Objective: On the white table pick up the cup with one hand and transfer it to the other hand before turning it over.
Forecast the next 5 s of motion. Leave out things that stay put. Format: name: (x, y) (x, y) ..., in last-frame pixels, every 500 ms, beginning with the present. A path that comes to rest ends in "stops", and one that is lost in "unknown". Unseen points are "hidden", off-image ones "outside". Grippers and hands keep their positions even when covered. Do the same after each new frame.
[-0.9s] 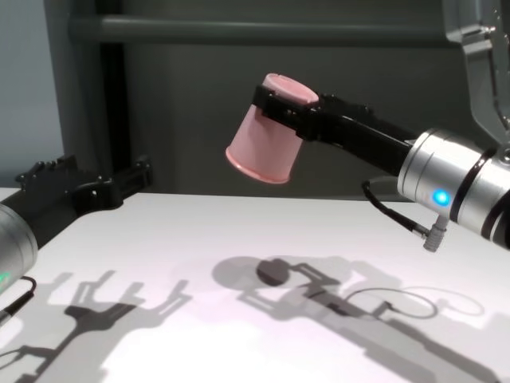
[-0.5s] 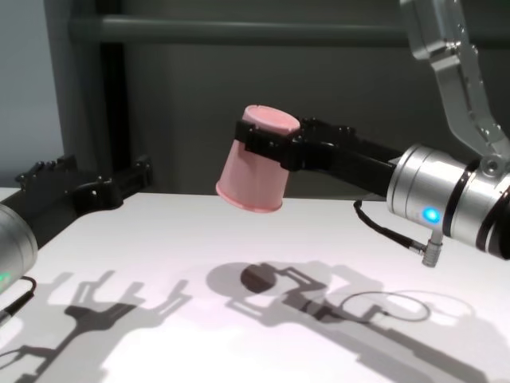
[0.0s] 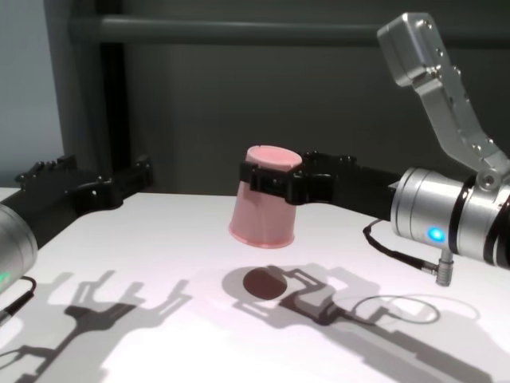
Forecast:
pink cup: (266, 198) (265, 218) (264, 234) (262, 243) (261, 251) (262, 261) stops
robot's right gripper: (272, 170) (270, 190) (267, 208) (266, 215) (263, 223) (265, 224) (262, 222) (264, 177) (303, 141) (354, 138) (406, 151)

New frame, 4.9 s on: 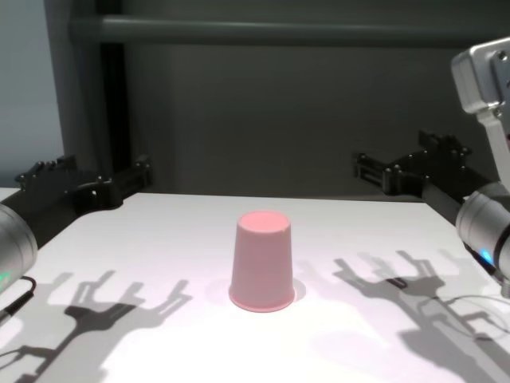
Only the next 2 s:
robot's right gripper: (395, 149) (428, 160) (445, 175) (452, 183) (458, 184)

